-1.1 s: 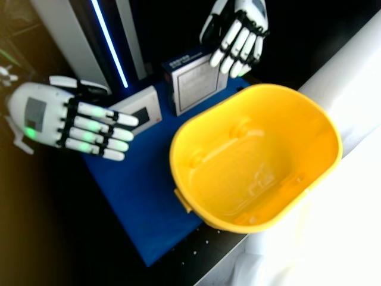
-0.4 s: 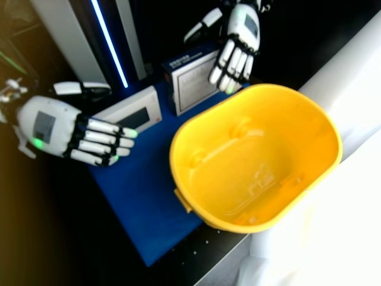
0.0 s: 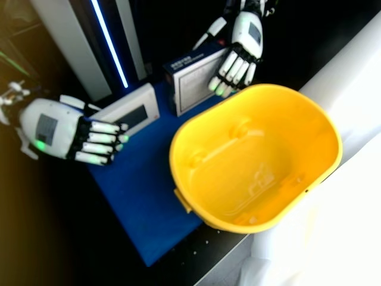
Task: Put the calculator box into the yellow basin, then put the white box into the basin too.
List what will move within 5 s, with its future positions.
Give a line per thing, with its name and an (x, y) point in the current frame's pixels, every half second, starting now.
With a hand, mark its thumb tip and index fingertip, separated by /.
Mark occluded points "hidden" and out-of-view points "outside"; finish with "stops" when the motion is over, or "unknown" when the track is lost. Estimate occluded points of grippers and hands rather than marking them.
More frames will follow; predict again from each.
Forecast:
navy and white calculator box: (197, 79) (202, 68) (214, 43) (234, 22) (257, 44) (265, 103) (262, 134) (262, 149) (262, 153) stops
white box with gray rectangle: (126, 114) (128, 106) (134, 85) (141, 72) (145, 70) (146, 71) (146, 71) (146, 71) (144, 59) (141, 45) (153, 42)
left robot hand: (105, 111)/(127, 127) (107, 103)/(131, 117) (109, 84)/(135, 95) (113, 73)/(139, 80) (116, 70)/(143, 77) (118, 72)/(144, 79) (118, 72)/(144, 80) (118, 72)/(144, 79) (115, 57)/(140, 63) (110, 38)/(134, 43) (120, 32)/(145, 36)
right robot hand: (193, 49)/(211, 88) (204, 39)/(212, 65) (221, 11)/(228, 28) (229, 0)/(239, 2) outside (271, 52)/(292, 83) (265, 84)/(302, 113) (265, 86)/(339, 111) outside outside outside

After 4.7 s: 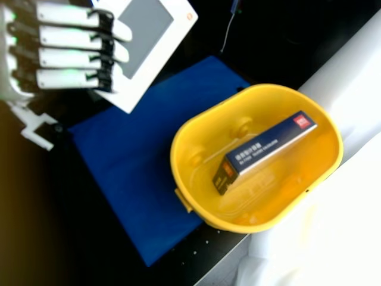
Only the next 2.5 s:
navy and white calculator box: (263, 154) (264, 155) (264, 155) (265, 156) (269, 163) (274, 173)
white box with gray rectangle: (140, 39) (161, 43) (203, 51) (246, 71) (252, 111) (249, 149)
left robot hand: (108, 31)/(132, 35) (127, 33)/(154, 36) (170, 45)/(199, 45) (220, 74)/(250, 74) (242, 100)/(285, 101) (257, 101)/(321, 99)

